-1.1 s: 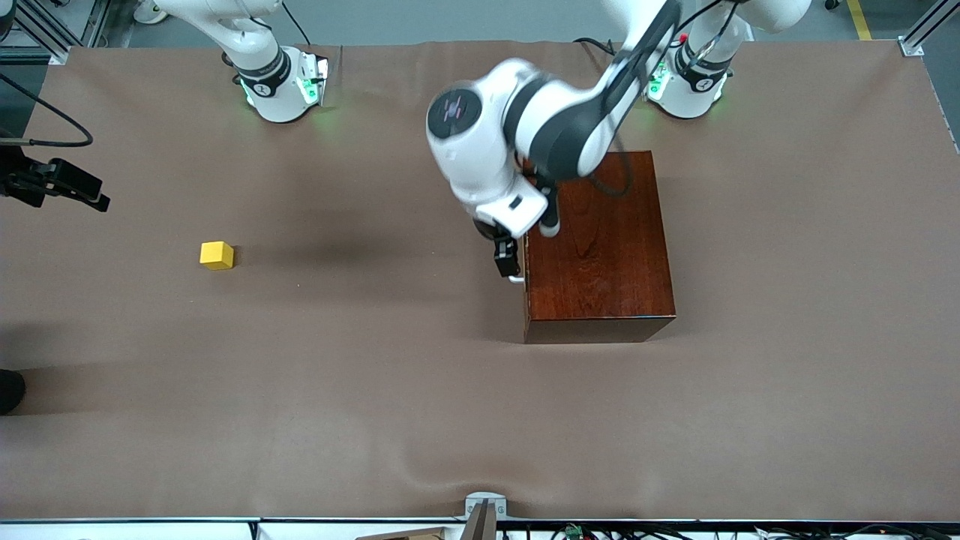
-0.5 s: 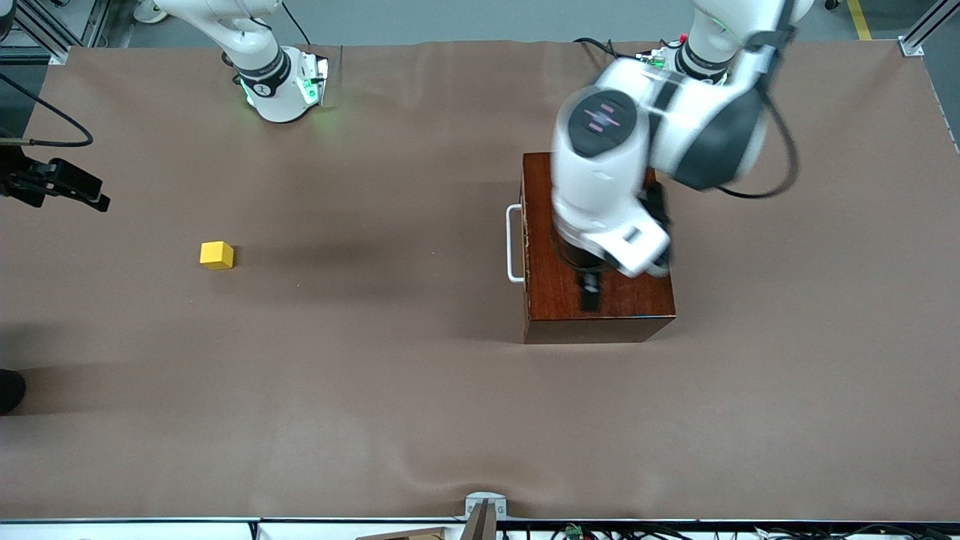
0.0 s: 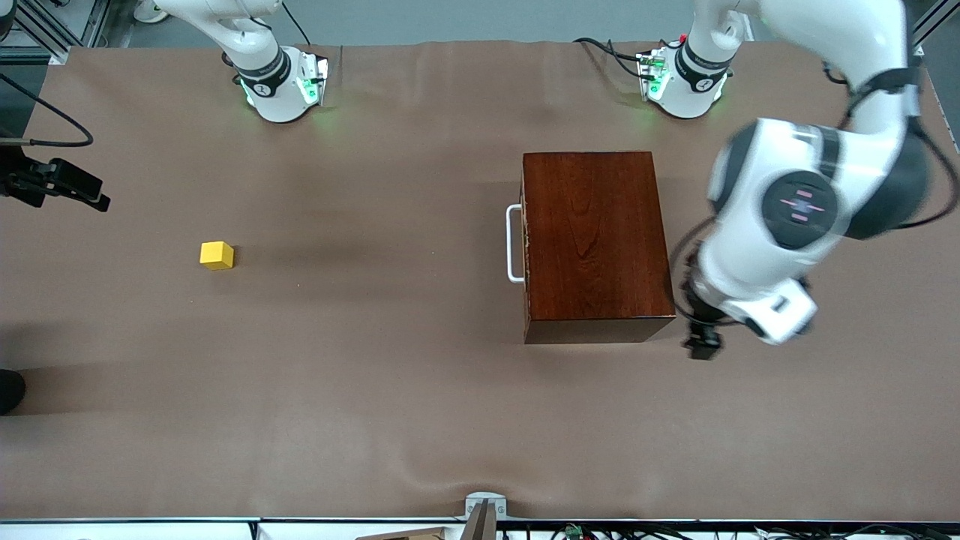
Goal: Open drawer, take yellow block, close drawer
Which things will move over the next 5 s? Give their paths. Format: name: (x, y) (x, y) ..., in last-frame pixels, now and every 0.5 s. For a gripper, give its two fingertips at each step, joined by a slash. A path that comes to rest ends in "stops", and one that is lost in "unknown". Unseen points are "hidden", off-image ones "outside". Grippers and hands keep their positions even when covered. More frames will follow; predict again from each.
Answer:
robot's left gripper: (692, 345)/(690, 291) (775, 354)/(779, 300) (846, 325)/(863, 277) (832, 268)/(869, 237) (821, 233)/(870, 216) (804, 199)/(861, 192) (815, 188)/(880, 185) (815, 176)/(881, 177) (809, 179)/(874, 182) stops

